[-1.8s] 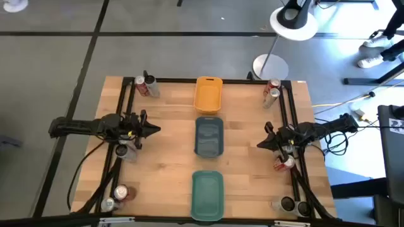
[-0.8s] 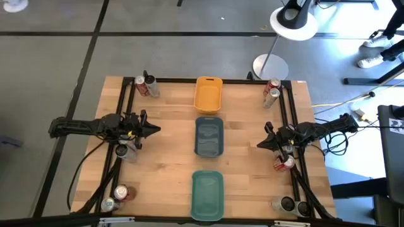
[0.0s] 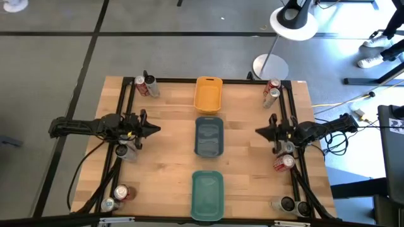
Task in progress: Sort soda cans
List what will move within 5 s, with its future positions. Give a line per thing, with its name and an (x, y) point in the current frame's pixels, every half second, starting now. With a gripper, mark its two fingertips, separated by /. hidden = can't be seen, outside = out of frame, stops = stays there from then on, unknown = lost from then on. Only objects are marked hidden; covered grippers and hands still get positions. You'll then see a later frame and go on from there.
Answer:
robot's left gripper: (161, 129)/(161, 129) (158, 121)/(158, 122) (152, 101)/(152, 101) (146, 91)/(146, 92) stops
robot's right gripper: (255, 130)/(255, 130) (263, 108)/(263, 108) (279, 94)/(279, 94) (296, 82)/(296, 82) (282, 85)/(282, 85) (283, 75)/(283, 75) (275, 71)/(279, 69) (275, 85)/(288, 80) (271, 87)/(284, 83) (268, 92)/(280, 90) (266, 94)/(279, 93)

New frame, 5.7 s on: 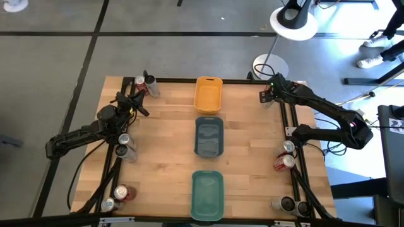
slim silver can: (271, 98) (259, 89) (244, 81) (219, 78) (214, 83) stops
robot's right gripper: (268, 95)/(278, 94) (266, 89)/(274, 87) (245, 80)/(252, 76) (220, 77)/(227, 72) (213, 82)/(219, 77) (213, 86)/(219, 81) (212, 87)/(220, 80) (217, 79)/(226, 72) (243, 92)/(252, 85) (258, 115)/(268, 107) (262, 128)/(272, 120)

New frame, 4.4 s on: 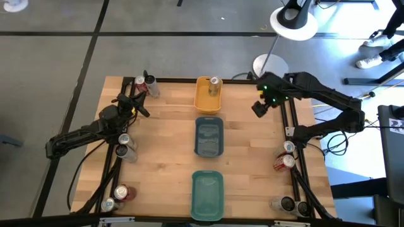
slim silver and blue can: (283, 149) (283, 149) (283, 149) (283, 149) (283, 149) (283, 149) (269, 135) (238, 113) (217, 101) (208, 102) (207, 99)
robot's left gripper: (146, 92)/(146, 92) (146, 92)/(146, 92) (146, 92)/(146, 92) (146, 92)/(147, 93) (146, 92)/(147, 93) (146, 92)/(146, 93) (147, 93)/(147, 93) (147, 88)/(148, 89) (166, 87)/(166, 87) (194, 95)/(194, 96) (198, 100)/(198, 100)
robot's right gripper: (256, 110)/(265, 103) (261, 125)/(272, 118) (271, 137)/(279, 127) (280, 145)/(287, 135) (283, 151)/(290, 142) (286, 152)/(291, 145) (275, 141)/(281, 135) (241, 117)/(246, 109) (222, 106)/(226, 98) (215, 108)/(218, 99) (212, 105)/(215, 95)

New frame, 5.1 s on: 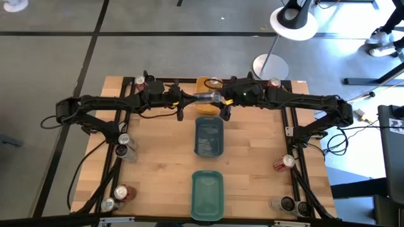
slim silver and blue can: (207, 98) (205, 95) (212, 91) (213, 92) (214, 95) (214, 95) (216, 95) (204, 99) (203, 105) stops
robot's left gripper: (198, 99)/(198, 100) (198, 99)/(198, 100) (184, 90)/(184, 91) (180, 95)/(181, 95) (181, 96)/(181, 97) stops
robot's right gripper: (211, 103)/(214, 94) (202, 97)/(205, 88) (211, 90)/(215, 82) (208, 92)/(212, 85) (212, 93)/(216, 87) (212, 95)/(217, 89) (213, 94)/(219, 88) (213, 95)/(220, 87) (213, 94)/(220, 85) (209, 102)/(213, 91) (199, 106)/(204, 95)

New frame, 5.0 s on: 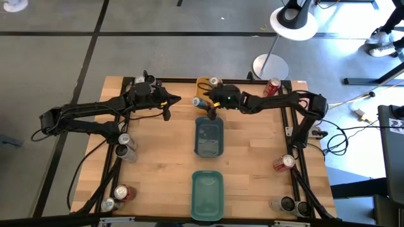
slim silver and blue can: (203, 104) (203, 104) (204, 102) (211, 96) (213, 96) (212, 98) stops
robot's left gripper: (181, 98)/(181, 99) (181, 98)/(181, 98) (181, 98)/(181, 99) (181, 98)/(181, 98) (181, 98)/(181, 98) (181, 98)/(181, 98) (181, 98)/(181, 98) (180, 89)/(182, 96) (161, 95)/(168, 106) (137, 120)/(147, 129) (130, 131)/(139, 140)
robot's right gripper: (199, 106)/(204, 95) (194, 107)/(197, 96) (196, 102)/(199, 95) (208, 94)/(212, 87) (206, 96)/(210, 90) (206, 98)/(211, 90) (207, 97)/(213, 89) (221, 93)/(226, 84) (223, 96)/(228, 85) stops

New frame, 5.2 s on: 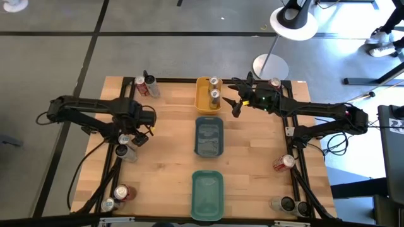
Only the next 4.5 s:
slim silver and blue can: (128, 142) (128, 142) (129, 143) (137, 134) (171, 113) (186, 103) (194, 95) (200, 89) stops
robot's left gripper: (127, 132)/(136, 142) (122, 137)/(130, 147) (123, 139)/(127, 147) (133, 130)/(138, 138) (166, 107)/(169, 115) (183, 92)/(185, 102) (190, 85)/(192, 95) (189, 84)/(191, 94) (192, 84)/(194, 94) (203, 80)/(204, 90)
robot's right gripper: (223, 97)/(228, 87) (223, 97)/(228, 87) (223, 98)/(228, 87) (223, 98)/(228, 88) (216, 103)/(219, 93) (206, 99)/(207, 98) (207, 95)/(207, 95) (208, 93)/(208, 93) stops

